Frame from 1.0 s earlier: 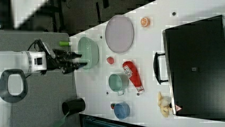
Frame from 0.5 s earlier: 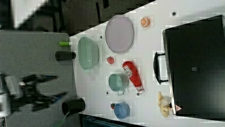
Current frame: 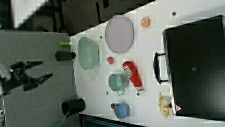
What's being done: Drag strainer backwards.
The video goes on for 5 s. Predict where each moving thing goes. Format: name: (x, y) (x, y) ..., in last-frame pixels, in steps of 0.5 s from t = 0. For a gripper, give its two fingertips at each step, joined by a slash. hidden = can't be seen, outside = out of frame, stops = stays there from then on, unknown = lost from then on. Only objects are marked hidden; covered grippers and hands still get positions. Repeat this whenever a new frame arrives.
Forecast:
green oval strainer: (88, 53) (88, 53) (88, 53) (88, 53) (88, 54) (89, 56) (89, 57) (90, 62) (91, 69) (92, 77) (93, 85)
robot gripper: (43, 62)/(53, 74) (62, 67)/(67, 78) (71, 66)/(74, 77) (80, 54)/(81, 66) (86, 52)/(86, 64) (89, 56)/(88, 67) (92, 59)/(91, 70) (93, 64)/(92, 76) (93, 72)/(93, 83) (94, 80)/(94, 91) (95, 88)/(95, 100)

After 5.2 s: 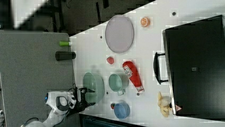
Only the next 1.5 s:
green oval strainer: (93, 88) (93, 91) (94, 94) (94, 96)
robot gripper: (95, 92)/(96, 103) (86, 85)/(88, 96) (78, 78)/(81, 90) (70, 72)/(75, 84)

